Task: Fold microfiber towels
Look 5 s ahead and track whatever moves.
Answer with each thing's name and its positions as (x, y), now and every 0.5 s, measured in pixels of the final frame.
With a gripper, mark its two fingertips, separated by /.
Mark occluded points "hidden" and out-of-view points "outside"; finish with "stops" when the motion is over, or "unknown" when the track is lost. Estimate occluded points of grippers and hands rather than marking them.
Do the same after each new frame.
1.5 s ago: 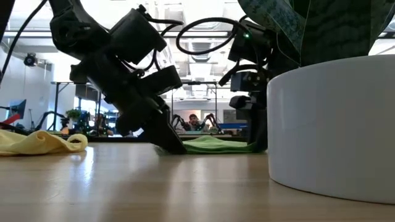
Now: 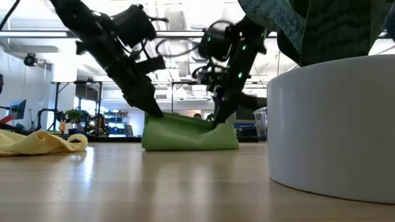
green microfiber towel: (190, 134) (190, 139) (190, 140) (189, 141) (192, 142) (192, 142) (189, 142) (189, 142) (189, 142) (199, 137) (231, 123)
robot's left gripper: (161, 117)/(161, 117) (159, 137)/(159, 137) (157, 131)/(158, 132) (158, 113)/(160, 118) (164, 144)/(165, 148) (166, 134)/(167, 137) (158, 141)/(159, 146) (162, 139)/(162, 143) (163, 137)/(164, 141) (165, 112)/(168, 115) (164, 107)/(167, 108)
robot's right gripper: (214, 130)/(214, 130) (207, 137)/(207, 137) (205, 133)/(204, 132) (211, 130)/(209, 126) (222, 151)/(219, 149) (217, 125)/(227, 126) (205, 142)/(221, 147) (205, 152)/(219, 156) (201, 150)/(207, 152) (211, 136)/(211, 136) (236, 110)/(236, 110)

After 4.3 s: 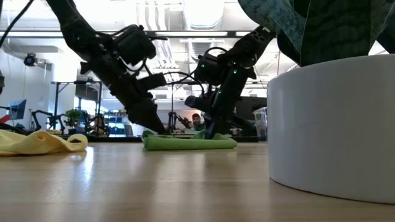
green microfiber towel: (189, 141) (216, 129) (253, 115) (269, 113) (278, 111) hidden hidden hidden hidden hidden hidden
robot's left gripper: (163, 129)/(164, 133) (167, 102)/(170, 102) (164, 106)/(167, 107) stops
robot's right gripper: (205, 149)/(205, 149) (221, 120)/(221, 120) (257, 102)/(257, 102) (282, 104)/(282, 103) (294, 106)/(294, 106) (312, 112)/(313, 112) (317, 118)/(317, 118) (314, 112)/(319, 106) (274, 111)/(283, 111) (274, 130)/(285, 128) (280, 136)/(288, 135)

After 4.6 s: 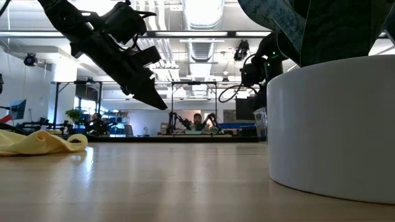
robot's right gripper: (276, 131)/(287, 129) (282, 137)/(287, 136) (287, 123)/(287, 123) (287, 122)/(288, 122) (278, 107)/(287, 106) (273, 120)/(279, 120) (270, 128)/(274, 129) (273, 102)/(277, 103) (271, 127)/(271, 127) (268, 133)/(268, 133) (304, 111)/(304, 111)

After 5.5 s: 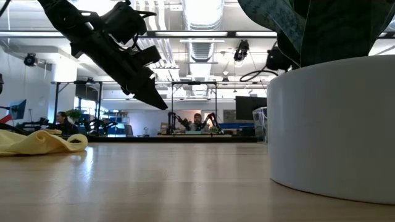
yellow microfiber towel: (34, 143) (34, 143) (34, 143) (34, 143) (34, 143) (34, 143) (34, 143) (34, 143) (34, 143) (38, 142) (56, 135)
robot's left gripper: (163, 107)/(166, 108) (163, 108)/(165, 109) (163, 107)/(166, 109) (163, 107)/(166, 109) (163, 107)/(166, 108) (158, 68)/(158, 64) (99, 2)/outside (64, 76)/(60, 74) (72, 119)/(63, 122) (79, 141)/(63, 151) (99, 127)/(99, 127)
robot's right gripper: (304, 117)/(304, 117) (319, 135)/(319, 135) (318, 127)/(318, 127) (322, 129)/(322, 129) (312, 120)/(312, 120) (259, 80)/(259, 80) (218, 51)/(218, 51) (178, 64)/(181, 65) (168, 69)/(174, 73) (168, 68)/(174, 73) (169, 72)/(175, 77)

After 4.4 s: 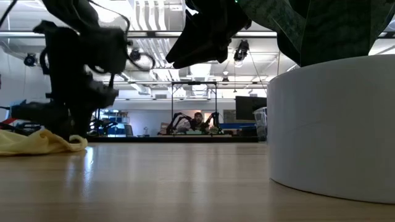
yellow microfiber towel: (34, 143) (53, 136) (71, 130) (86, 123) (87, 120) (100, 112) (115, 104) (121, 103) (145, 100) (169, 98) (183, 88)
robot's left gripper: (81, 137)/(67, 146) (89, 133)/(88, 134) (120, 96)/(120, 96) (119, 65)/(119, 65) (108, 59)/(108, 59) (126, 32)/(126, 32) (129, 31)/(129, 31) (124, 28)/(124, 28) (124, 35)/(124, 35) (138, 46)/(138, 46) (146, 47)/(146, 47)
robot's right gripper: (168, 68)/(174, 72) (169, 71)/(175, 75) (171, 85)/(179, 89) (136, 118)/(141, 110) (128, 110)/(129, 102) (145, 121)/(141, 117) (141, 114)/(142, 112) (154, 122)/(153, 121) (185, 116)/(185, 116) (216, 73)/(216, 73) (223, 57)/(223, 57)

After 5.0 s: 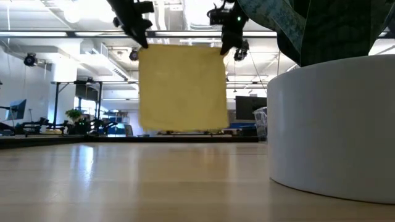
yellow microfiber towel: (183, 88) (183, 103) (184, 118) (186, 129) (189, 135) (190, 135) (192, 135) (192, 138) (192, 141) (192, 143) (189, 143)
robot's left gripper: (146, 47)/(146, 47) (139, 80)/(139, 80) (107, 105)/(107, 105) (131, 103)/(131, 103) (142, 129)/(142, 129) (149, 124)/(149, 124) (148, 130)/(148, 130) (139, 134)/(139, 134) (145, 128)/(146, 129) (148, 115)/(150, 115) (152, 131)/(148, 130)
robot's right gripper: (223, 57)/(223, 57) (238, 86)/(238, 86) (258, 118)/(258, 118) (256, 121)/(256, 121) (246, 134)/(246, 134) (248, 144)/(248, 144) (244, 143)/(244, 143) (241, 145)/(241, 145) (239, 144)/(239, 141) (223, 129)/(225, 127) (243, 135)/(241, 129)

